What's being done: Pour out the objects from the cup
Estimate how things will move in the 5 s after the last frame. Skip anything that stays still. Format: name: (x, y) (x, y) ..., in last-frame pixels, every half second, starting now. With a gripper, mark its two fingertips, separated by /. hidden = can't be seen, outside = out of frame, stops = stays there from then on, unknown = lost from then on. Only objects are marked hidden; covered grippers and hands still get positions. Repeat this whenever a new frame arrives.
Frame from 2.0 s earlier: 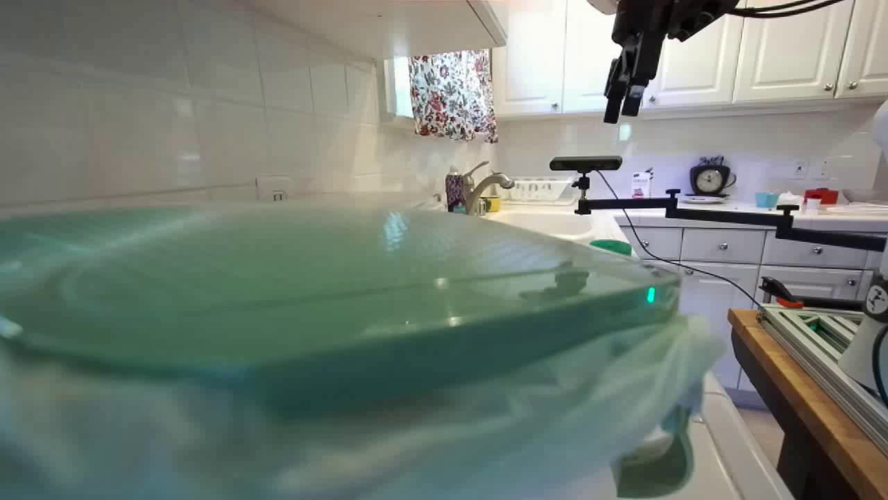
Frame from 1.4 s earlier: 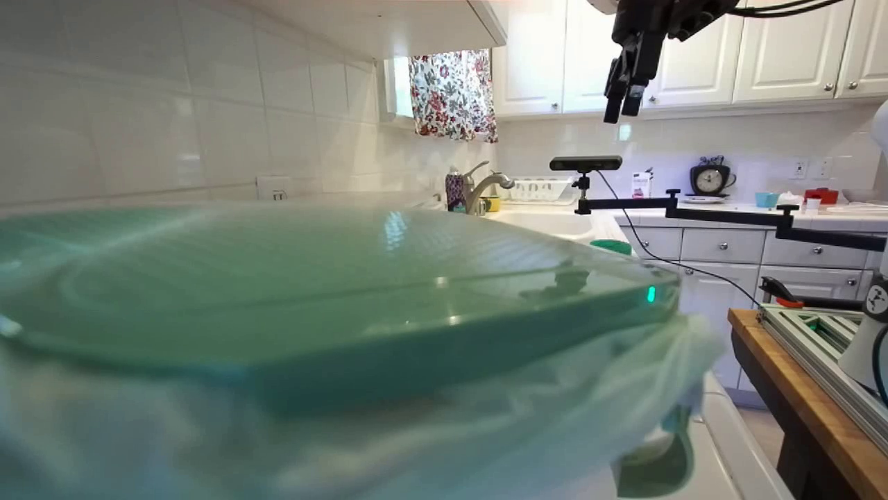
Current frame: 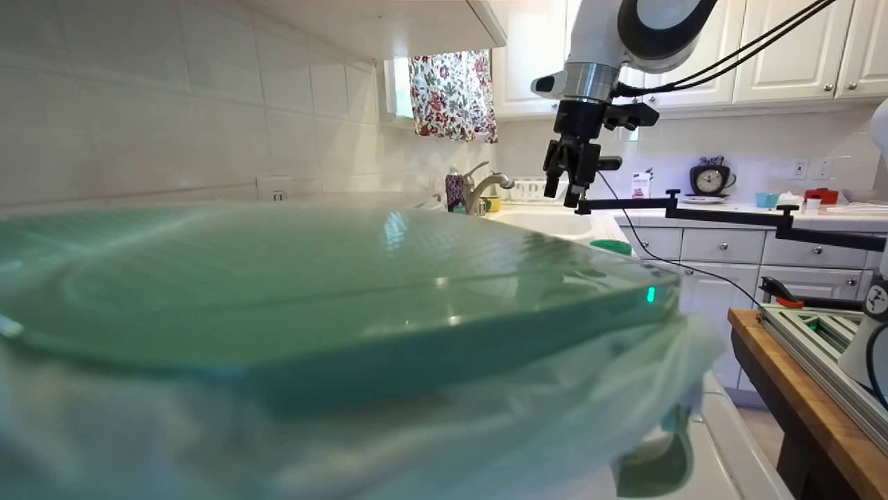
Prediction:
gripper: (547, 197)/(567, 208) (522, 209)/(544, 223) (502, 217)/(527, 232) (491, 224)/(518, 240) (488, 232)/(513, 246) (490, 238)/(510, 250) (490, 240)/(503, 247) (493, 243)/(500, 247) (493, 241)/(495, 242) (498, 223)/(500, 224) (507, 210)/(508, 210)

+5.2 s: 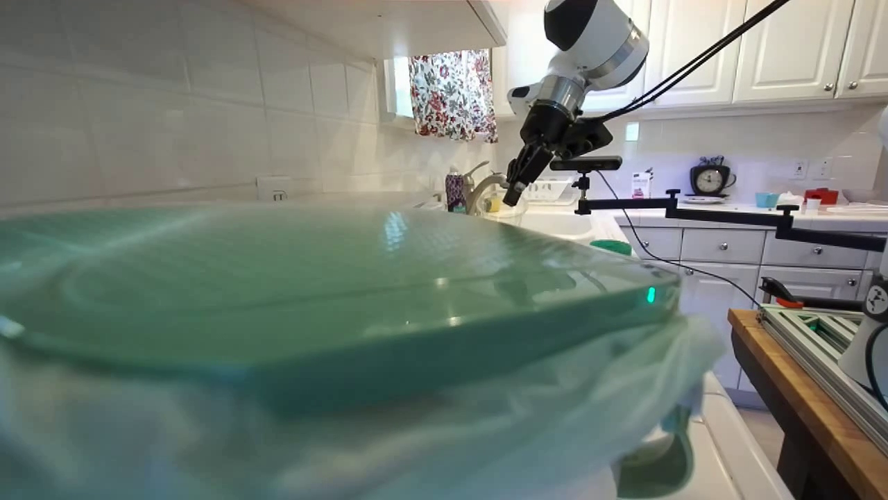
clear plastic cup: (502, 211) (514, 212) (526, 215) (540, 211) (542, 203) (543, 194) (544, 185) (544, 169) (554, 155) (565, 139) (569, 124)
red packets: hidden hidden hidden (544, 231) (542, 219) (540, 206) (538, 193) (536, 171) (540, 156) (555, 147) (559, 229)
gripper: (508, 206)/(509, 206) (517, 207)/(518, 206) (529, 209)/(530, 207) (544, 206)/(545, 204) (540, 189)/(541, 186) (537, 178)/(538, 174) (539, 165)/(539, 161) (541, 150)/(541, 146) (549, 138)/(549, 133) (559, 125)/(559, 121) (560, 116)/(560, 112)

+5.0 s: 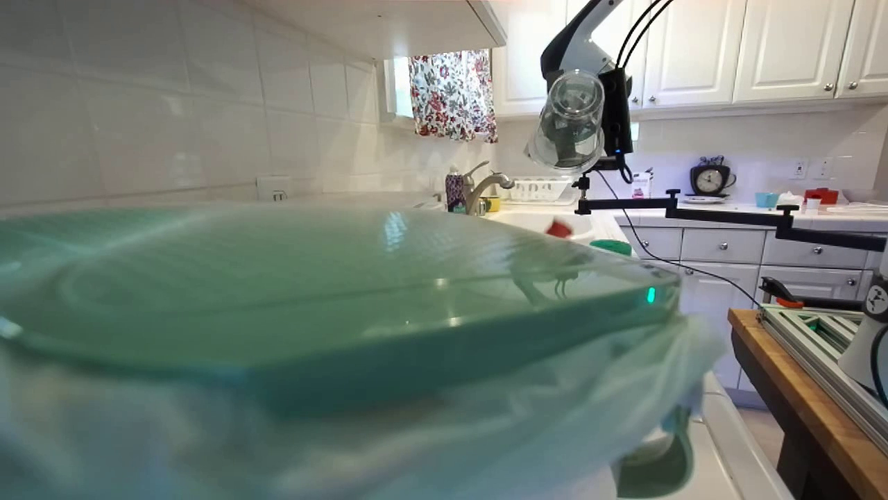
clear plastic cup: (569, 124) (561, 148) (553, 171) (544, 193) (537, 214) (537, 222) (533, 231) (528, 239) (522, 244) hidden hidden
gripper: (560, 116)/(560, 112) (553, 131)/(553, 126) (537, 178)/(536, 174) (525, 198)/(524, 196) (533, 207)/(533, 206) (538, 214)/(538, 214) (533, 219)/(533, 220) (530, 230)/(531, 232) (524, 234)/(525, 238) (519, 224)/(527, 239) (534, 185)/(541, 205)

